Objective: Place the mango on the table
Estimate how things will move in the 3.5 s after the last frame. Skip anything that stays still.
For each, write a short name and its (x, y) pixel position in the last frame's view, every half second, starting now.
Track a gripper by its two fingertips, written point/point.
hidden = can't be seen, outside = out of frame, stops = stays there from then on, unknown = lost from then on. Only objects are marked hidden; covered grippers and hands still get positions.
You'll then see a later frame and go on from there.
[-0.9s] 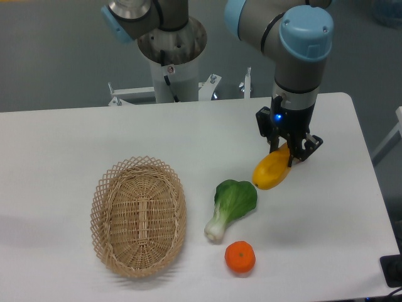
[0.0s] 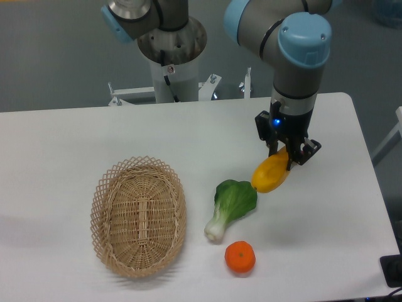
yellow mango: (271, 171) (278, 194) (286, 228) (281, 231) (276, 233) stops
gripper: (289, 166)/(273, 156) (294, 189)/(278, 178) (304, 226)/(290, 215) (295, 228)/(281, 217) (292, 229)/(274, 213) (316, 235)/(285, 213) (337, 209)/(299, 185) (354, 153)/(320, 126)

